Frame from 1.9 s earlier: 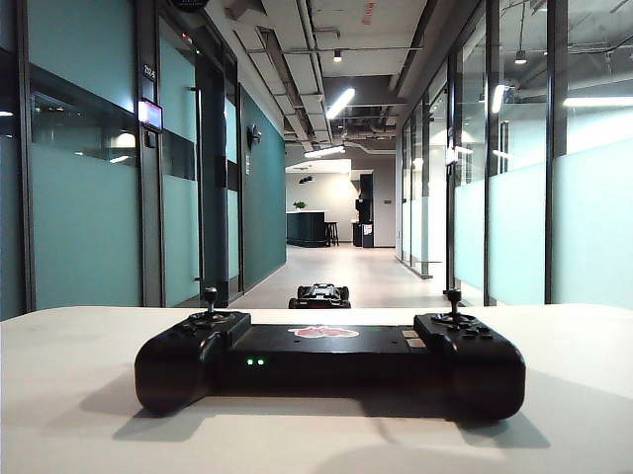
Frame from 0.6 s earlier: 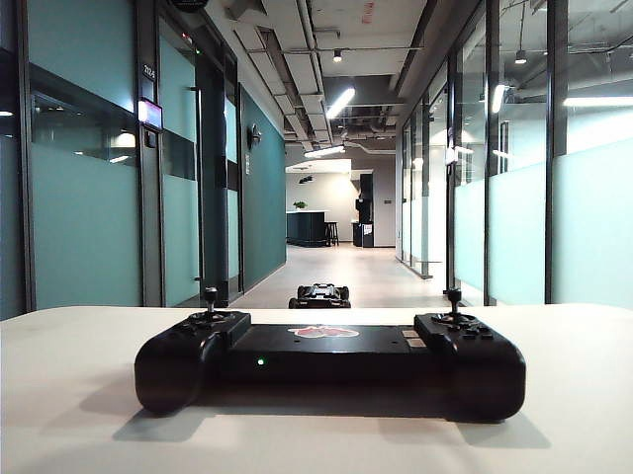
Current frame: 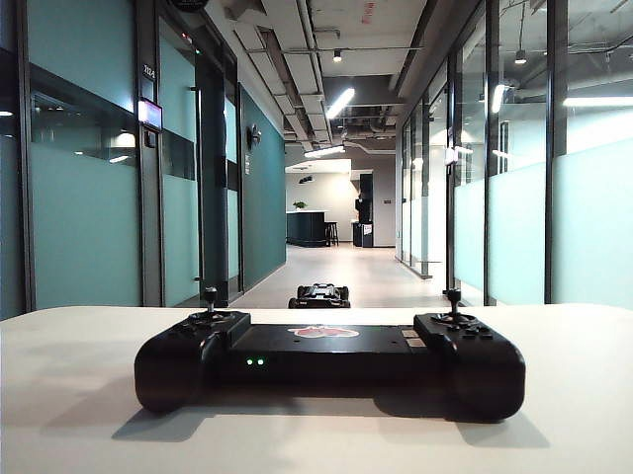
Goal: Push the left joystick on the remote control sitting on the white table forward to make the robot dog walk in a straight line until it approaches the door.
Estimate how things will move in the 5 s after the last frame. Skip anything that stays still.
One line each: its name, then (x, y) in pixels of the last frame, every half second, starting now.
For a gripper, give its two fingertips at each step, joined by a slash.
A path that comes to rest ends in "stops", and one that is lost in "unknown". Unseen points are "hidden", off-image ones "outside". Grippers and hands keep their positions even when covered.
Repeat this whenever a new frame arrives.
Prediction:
robot's left gripper: outside outside (146, 24)/(146, 24) (169, 45)/(169, 45) (175, 40)/(175, 40) (178, 36)/(178, 36) stops
robot's right gripper: outside outside (493, 82)/(494, 83) (463, 175)/(464, 175) (439, 256)/(542, 277) (446, 329)/(530, 333) (442, 351)/(531, 352) (427, 376)/(516, 378) (426, 395)/(512, 395) (427, 393)/(507, 394) (435, 389)/(492, 389)

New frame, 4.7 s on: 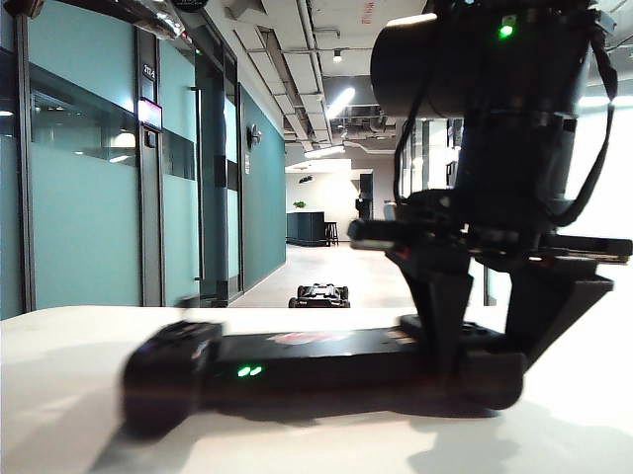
black remote control: (320, 367) (343, 364) (365, 360) (374, 358) stops
black robot dog: (319, 302) (319, 302) (319, 302) (319, 302) (319, 302) (319, 302) (320, 302) (321, 300) (323, 297) (327, 291) (332, 284)
robot's left gripper: (181, 32)/(181, 32) (180, 43)/(180, 43) (204, 139)/(204, 139) (237, 228)/(237, 228) (263, 280)/(263, 280) (273, 306)/(273, 306) stops
robot's right gripper: (434, 390)/(499, 390) (441, 389)/(500, 390) (485, 389)/(549, 392) (484, 389)/(546, 391) stops

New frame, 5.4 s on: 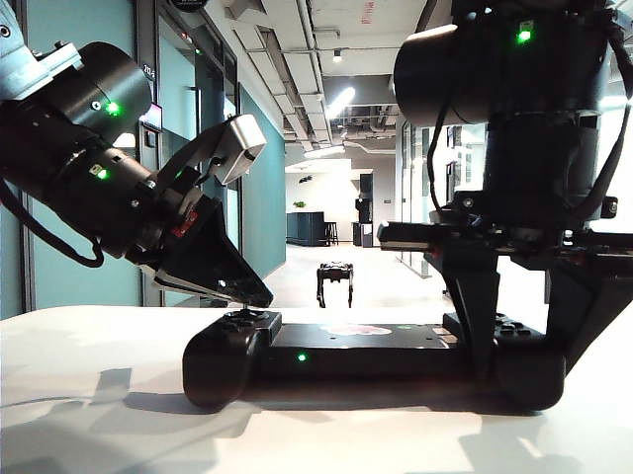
black robot dog: (335, 279) (339, 276) (342, 270) (345, 266) stops
robot's left gripper: (277, 309)/(277, 309) (277, 309)/(277, 309) (277, 309)/(277, 309) (279, 247)/(279, 247) (203, 44)/(203, 44) (140, 38)/(140, 38) (82, 6)/(82, 6) (10, 30)/(10, 30) outside outside outside
robot's right gripper: (481, 390)/(543, 393) (481, 390)/(543, 393) (481, 390)/(543, 393) (482, 390)/(544, 393) (480, 405)/(576, 402) (488, 338)/(586, 340) (505, 177)/(506, 177) (458, 111)/(459, 112) (467, 103)/(468, 103) (511, 60)/(512, 61) (601, 88)/(602, 89)

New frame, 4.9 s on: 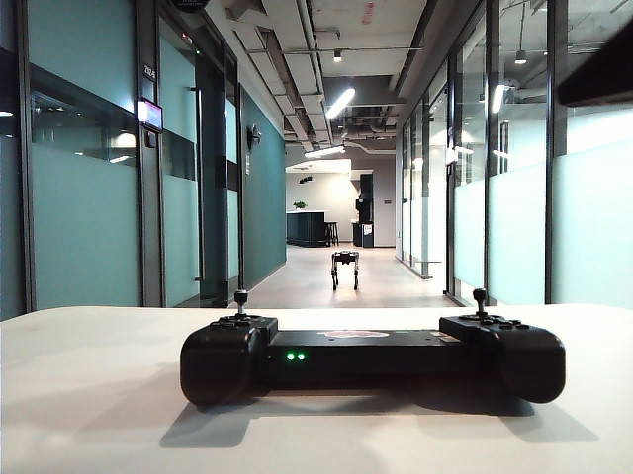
robot's right gripper: (583, 83)/(584, 84) (617, 62)/(618, 62) (617, 62)/(618, 63) (617, 62)/(618, 63) (617, 62)/(618, 63) (617, 62)/(618, 63) (617, 62)/(618, 63) (617, 62)/(618, 62) outside outside outside

